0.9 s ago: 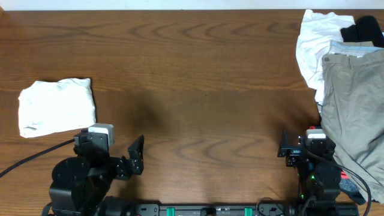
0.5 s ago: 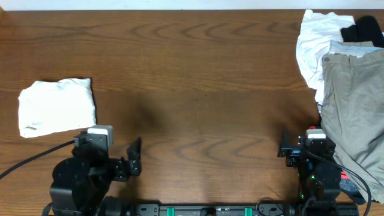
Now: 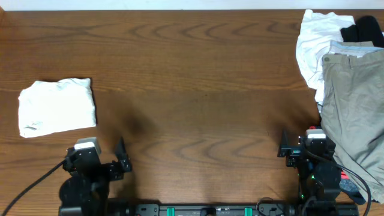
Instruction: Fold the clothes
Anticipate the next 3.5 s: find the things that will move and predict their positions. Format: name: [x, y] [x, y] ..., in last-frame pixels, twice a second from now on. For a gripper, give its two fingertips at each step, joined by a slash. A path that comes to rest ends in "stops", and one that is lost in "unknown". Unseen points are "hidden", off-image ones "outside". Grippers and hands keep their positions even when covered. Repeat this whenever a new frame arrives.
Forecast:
robot's left gripper: [84, 144]/[120, 138] [86, 122]/[120, 117] [94, 126]/[126, 121] stops

